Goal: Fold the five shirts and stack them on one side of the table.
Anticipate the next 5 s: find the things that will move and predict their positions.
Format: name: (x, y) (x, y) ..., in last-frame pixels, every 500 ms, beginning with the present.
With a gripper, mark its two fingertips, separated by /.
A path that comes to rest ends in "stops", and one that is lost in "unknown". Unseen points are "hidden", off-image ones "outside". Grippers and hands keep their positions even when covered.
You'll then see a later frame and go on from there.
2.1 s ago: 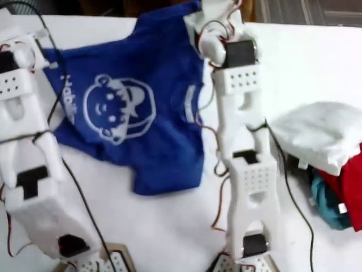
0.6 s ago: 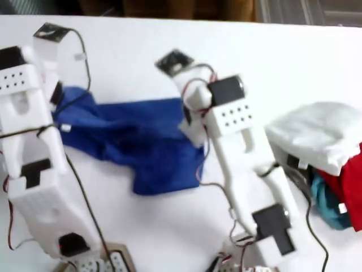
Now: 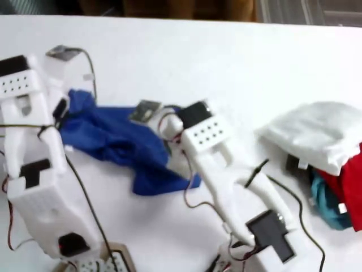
blue t-shirt: (135, 139) (135, 139) (132, 139) (131, 140) (131, 140) (131, 141) (132, 141) (132, 142) (132, 142) (130, 141) (126, 138)
left gripper: (70, 97)/(66, 97) (71, 99)/(66, 99) (57, 90)/(48, 90) (60, 92)/(48, 88) (54, 80)/(38, 80) (68, 90)/(52, 91) (79, 94)/(63, 95) (87, 98)/(71, 98) (85, 101)/(70, 101) (73, 103)/(61, 104) (59, 99)/(46, 101)
right gripper: (169, 154)/(172, 151) (169, 165)/(174, 161) (170, 167)/(179, 159) (171, 168)/(180, 159) (170, 165)/(179, 157) (167, 159)/(177, 151) (181, 130)/(191, 123) (190, 107)/(201, 102) (180, 107)/(192, 103) (176, 107)/(187, 104) (177, 105)/(186, 102)

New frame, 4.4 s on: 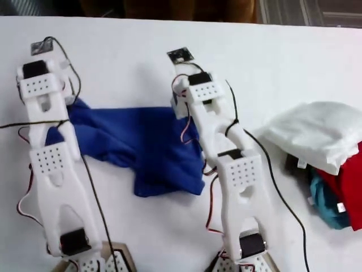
blue t-shirt: (131, 142) (127, 139) (122, 136) (119, 133) (118, 132) (118, 132) (118, 132) (124, 129) stops
left gripper: (76, 104)/(63, 104) (62, 100)/(49, 102) (47, 96)/(35, 99) (35, 92)/(24, 97) outside (32, 87)/(20, 92) (79, 129)/(67, 130) (68, 139)/(55, 141) (55, 125)/(43, 127) (55, 115)/(45, 118) (59, 107)/(50, 110)
right gripper: (176, 108)/(187, 104) (177, 106)/(186, 103) (177, 104)/(186, 101) (178, 102)/(186, 100) (178, 102)/(186, 100) (178, 102)/(186, 100) (178, 102)/(186, 100) (188, 97)/(196, 96) (191, 86)/(200, 84) (182, 89)/(192, 86) (171, 95)/(181, 92)

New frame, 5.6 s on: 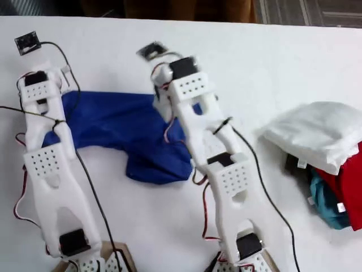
left gripper: (64, 97)/(55, 100) (64, 97)/(55, 100) (64, 97)/(55, 100) (64, 97)/(55, 100) (64, 97)/(55, 100) (64, 97)/(55, 100) (63, 97)/(55, 100) (65, 95)/(55, 98) (68, 96)/(56, 99) (73, 111)/(61, 112) (68, 118)/(57, 120)
right gripper: (158, 103)/(169, 98) (143, 126)/(152, 120) (127, 149)/(136, 141) (123, 156)/(132, 147) (127, 150)/(136, 143) (125, 156)/(133, 148) (118, 168)/(126, 159) (142, 149)/(149, 141) (159, 138)/(167, 132) (151, 160)/(158, 153) (146, 165)/(154, 158)

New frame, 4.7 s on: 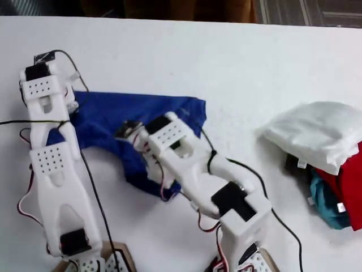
blue t-shirt: (124, 133) (121, 134) (119, 135) (118, 135) stops
left gripper: (75, 116)/(63, 118) (64, 119)/(53, 122) (55, 119)/(44, 122) (46, 116)/(35, 120) (34, 117)/(23, 122) (20, 113)/(11, 119) (7, 99)/(2, 104) (24, 126)/(13, 126) (38, 160)/(28, 158) (14, 185)/(3, 182) (15, 187)/(5, 184)
right gripper: (148, 169)/(155, 162) (145, 163)/(153, 156) (154, 138)/(163, 133) (172, 101)/(182, 97) (179, 98)/(189, 96) (185, 93)/(195, 91) (186, 81)/(196, 78) (191, 96)/(201, 93) (188, 130)/(197, 123) (140, 182)/(149, 172) (141, 185)/(147, 178)

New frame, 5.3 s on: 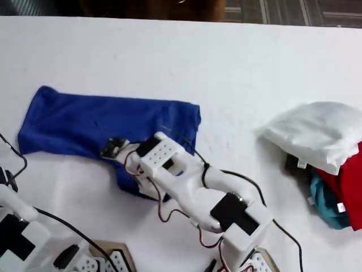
blue t-shirt: (115, 136) (115, 134) (112, 130) (110, 129) (110, 128) (110, 128) (112, 131) (114, 135) stops
right gripper: (142, 187)/(147, 182) (141, 170)/(144, 167) (148, 147)/(151, 144) (147, 141)/(150, 137) (148, 133)/(152, 130) (152, 120)/(155, 117) (152, 124)/(156, 121) (152, 133)/(156, 129) (144, 137)/(148, 134) (133, 126)/(138, 122) (132, 119)/(141, 113)

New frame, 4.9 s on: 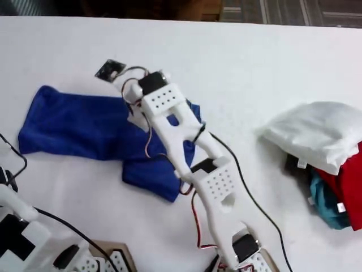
blue t-shirt: (115, 136) (115, 136) (115, 136) (115, 136) (115, 136) (115, 136) (113, 133) (110, 128) stops
left gripper: (16, 188)/(6, 185) (16, 188)/(6, 185) (18, 144)/(6, 143) (35, 112)/(24, 114) (53, 107)/(42, 110) (58, 110)/(47, 112) stops
right gripper: (131, 114)/(139, 108) (139, 139)/(148, 131) (151, 175)/(160, 166) (152, 191)/(161, 181) (146, 193)/(155, 182) (145, 193)/(151, 185) (142, 172)/(145, 168) (142, 143)/(145, 139) (142, 130)/(146, 126) (138, 118)/(142, 114) (139, 99)/(147, 93)

